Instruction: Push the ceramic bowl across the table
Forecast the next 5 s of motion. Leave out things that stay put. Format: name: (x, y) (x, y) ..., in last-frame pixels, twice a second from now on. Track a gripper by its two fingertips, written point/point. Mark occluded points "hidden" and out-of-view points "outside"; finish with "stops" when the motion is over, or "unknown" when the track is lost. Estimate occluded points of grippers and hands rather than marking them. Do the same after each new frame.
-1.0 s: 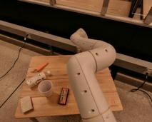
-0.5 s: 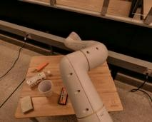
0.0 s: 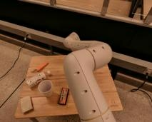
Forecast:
robot's right gripper: (78, 62)/(88, 63) (76, 63)/(86, 65) (76, 63)/(86, 66) (86, 59)/(95, 62) (90, 58)/(99, 59) (83, 59)/(92, 61) (78, 60)/(88, 63) (75, 60)/(85, 62) (80, 59)/(90, 61) (105, 60)/(117, 63) (121, 63)/(133, 67)

